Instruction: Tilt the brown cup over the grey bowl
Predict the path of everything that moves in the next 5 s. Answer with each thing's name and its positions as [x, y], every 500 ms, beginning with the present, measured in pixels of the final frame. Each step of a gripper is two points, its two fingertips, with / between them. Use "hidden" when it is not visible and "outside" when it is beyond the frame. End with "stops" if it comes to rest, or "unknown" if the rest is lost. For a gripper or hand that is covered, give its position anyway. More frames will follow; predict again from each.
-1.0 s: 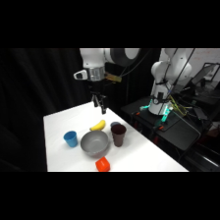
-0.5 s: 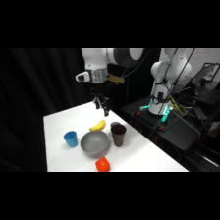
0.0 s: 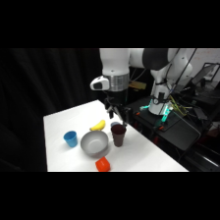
brown cup: [119, 135] [119, 135] [119, 135] [119, 135] [118, 135] [117, 133] [115, 128] [108, 124] [99, 123] [96, 125] [95, 122]
gripper: [111, 117]/[124, 126] [120, 123]/[133, 132] [118, 125]/[129, 134] [115, 131]/[125, 140] [118, 136]/[122, 140] [120, 135]/[120, 135] [119, 130]/[119, 131] [113, 122]/[113, 122] [101, 117]/[102, 117] [96, 119]/[97, 119] [96, 113]/[96, 113]

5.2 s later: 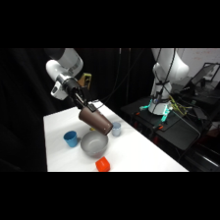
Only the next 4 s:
brown cup: [95, 120] [97, 122] [103, 123] [114, 125] [118, 129] [114, 133] [114, 135] [116, 137] [116, 137]
gripper: [95, 112]/[95, 112] [95, 114]/[96, 114] [105, 116]/[106, 115] [121, 121]/[122, 122] [121, 128]/[122, 128] [117, 134]/[118, 134] [118, 136]/[119, 136] [115, 134]/[122, 138] [114, 127]/[126, 135]

